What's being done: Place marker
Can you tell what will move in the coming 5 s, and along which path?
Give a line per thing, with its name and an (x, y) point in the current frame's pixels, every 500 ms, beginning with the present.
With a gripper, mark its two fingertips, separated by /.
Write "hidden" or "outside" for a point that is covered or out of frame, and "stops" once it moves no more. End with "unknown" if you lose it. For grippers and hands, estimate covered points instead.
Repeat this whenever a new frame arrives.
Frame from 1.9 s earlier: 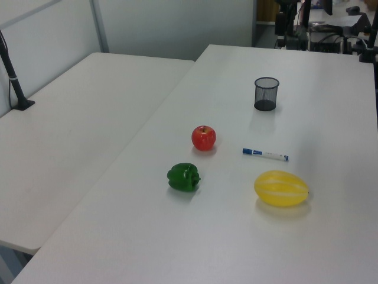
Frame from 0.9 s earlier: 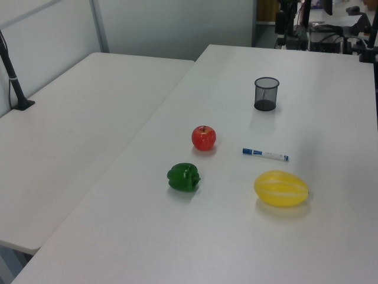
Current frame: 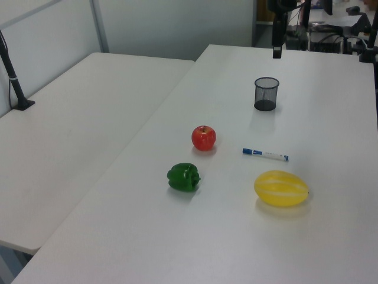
white marker with blue cap: (265, 154) (265, 154) (265, 154) (265, 154) (265, 154) (265, 154) (265, 154) (265, 153) (265, 145) (270, 107) (281, 73)
gripper: (280, 44)/(276, 58) (273, 65)/(270, 79) (269, 92)/(264, 106) (266, 117)/(261, 133) (263, 137)/(257, 153) (261, 144)/(256, 159) (260, 149)/(257, 157) (259, 151)/(258, 155) (257, 147)/(256, 150) (262, 106)/(261, 109) (272, 74)/(271, 77)

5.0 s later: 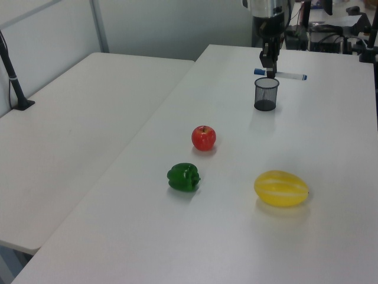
white marker with blue cap: (281, 75) (289, 59) (291, 47) (280, 40) (268, 37) (261, 42) (259, 57) (261, 68) (262, 72) (264, 82) (265, 89)
gripper: (272, 75)/(271, 78) (279, 59)/(278, 61) (288, 44)/(286, 46) (274, 38)/(273, 40) (262, 35)/(260, 37) (255, 37)/(253, 39) (255, 53)/(253, 55) (258, 67)/(256, 69) (258, 68)/(256, 70) (260, 66)/(255, 72) (263, 61)/(253, 73)

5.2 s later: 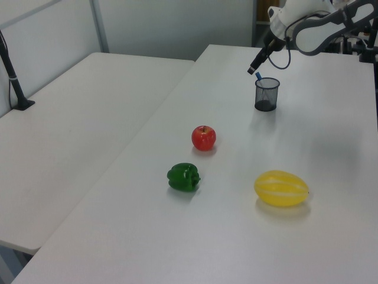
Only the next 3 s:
gripper: (260, 61)/(250, 72) (245, 64)/(237, 76) (257, 69)/(251, 82) (291, 44)/(287, 58) (304, 32)/(300, 45) (297, 36)/(292, 49) (296, 32)/(290, 45)

